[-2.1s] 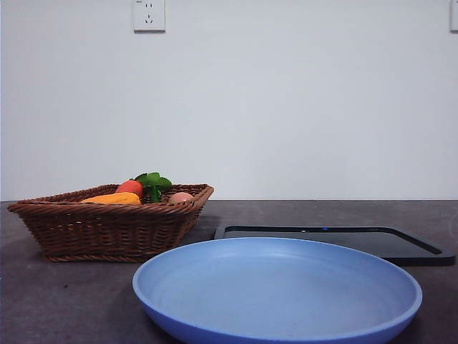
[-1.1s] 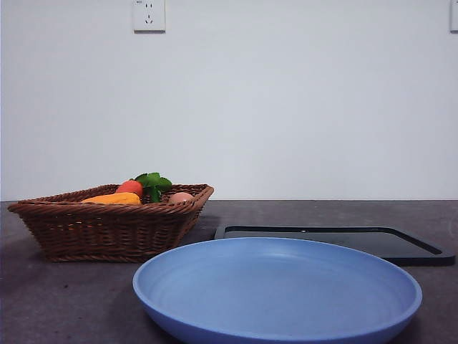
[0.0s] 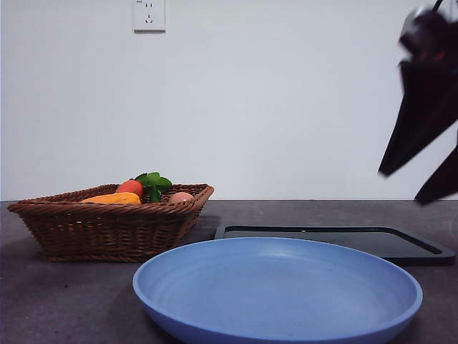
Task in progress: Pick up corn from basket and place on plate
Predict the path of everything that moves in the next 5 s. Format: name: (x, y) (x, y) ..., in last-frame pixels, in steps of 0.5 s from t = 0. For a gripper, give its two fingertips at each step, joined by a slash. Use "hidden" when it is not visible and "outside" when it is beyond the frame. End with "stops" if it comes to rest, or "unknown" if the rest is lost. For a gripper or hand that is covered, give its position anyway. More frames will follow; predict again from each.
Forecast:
blue plate: (277, 293) (277, 293) (273, 285) (292, 156) (308, 98) (308, 90) (301, 123) (287, 168) (260, 154) (261, 160) (262, 157)
orange-yellow corn cob: (110, 205) (110, 205) (110, 205) (110, 205) (110, 205) (111, 206) (137, 149) (183, 76) (249, 132) (245, 143) (248, 142)
left gripper: outside outside outside (41, 118)/(86, 103) (78, 173)/(116, 173) (90, 207)/(119, 212) (116, 151)/(149, 155) (164, 75)/(209, 79) (230, 128)/(280, 136) (226, 141)/(283, 144) (231, 110)/(290, 91)
right gripper: (382, 174)/(418, 202) (354, 258)/(386, 272) (354, 257)/(367, 263) (369, 142)/(379, 147) (386, 90)/(395, 95) (386, 83)/(396, 88) (376, 111)/(385, 115) (359, 152)/(368, 155) (336, 152)/(344, 154) stops

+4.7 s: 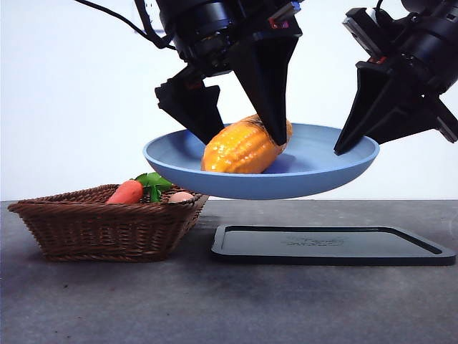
blue plate: (261, 161) (263, 155) (304, 180) (311, 211) (314, 229) stops
orange-yellow corn cob: (246, 146) (250, 138) (293, 170) (289, 199) (288, 216) (289, 217) stops
left gripper: (218, 148)/(283, 145) (243, 77)/(297, 44) outside outside outside outside outside outside outside outside outside
right gripper: (337, 153)/(345, 156) (338, 152)/(346, 155) (365, 178)/(372, 181) (370, 211)/(377, 214) (374, 204)/(389, 211) (393, 92)/(418, 110) outside outside outside outside outside

